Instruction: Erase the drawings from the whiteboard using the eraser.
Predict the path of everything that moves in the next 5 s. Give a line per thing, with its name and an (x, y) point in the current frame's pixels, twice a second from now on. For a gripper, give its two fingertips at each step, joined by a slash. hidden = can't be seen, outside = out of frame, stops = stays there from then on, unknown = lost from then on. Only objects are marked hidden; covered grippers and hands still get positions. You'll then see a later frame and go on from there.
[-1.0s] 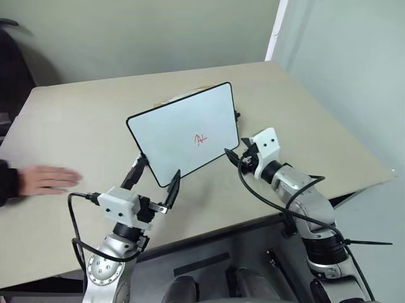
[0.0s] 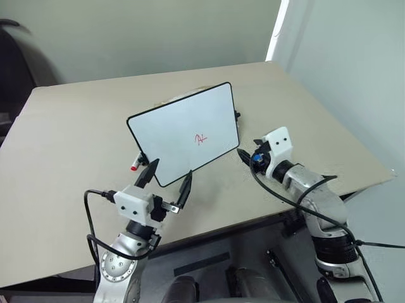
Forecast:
blue bone-shaped eraser: (261, 164) (261, 164) (261, 164) (259, 165) (257, 166) (256, 168) (256, 168) (259, 168) (255, 163) (234, 145) (205, 139)
left gripper: (159, 158)/(192, 170) (162, 165)/(193, 175) (165, 172)/(194, 182) (165, 172)/(194, 181) stops
right gripper: (237, 148)/(253, 140) (244, 154)/(261, 145) (249, 162)/(266, 152) (254, 164)/(265, 156) (257, 165)/(264, 160) (256, 168)/(262, 162) (255, 168)/(262, 162) (255, 168)/(263, 162) (252, 166)/(259, 161) (233, 149)/(239, 143) (203, 143)/(209, 137)

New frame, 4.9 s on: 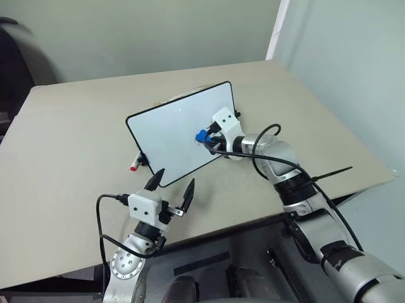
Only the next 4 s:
blue bone-shaped eraser: (205, 139) (205, 139) (204, 135) (203, 145) (196, 138) (198, 144) (200, 131) (224, 127) (245, 156)
right gripper: (203, 143)/(209, 137) (203, 143)/(209, 137) (202, 139)/(209, 132) (200, 148)/(207, 142) (194, 142)/(200, 135) (196, 148)/(202, 141) (198, 136)/(204, 129) (222, 132)/(228, 126) (243, 160)/(250, 154)

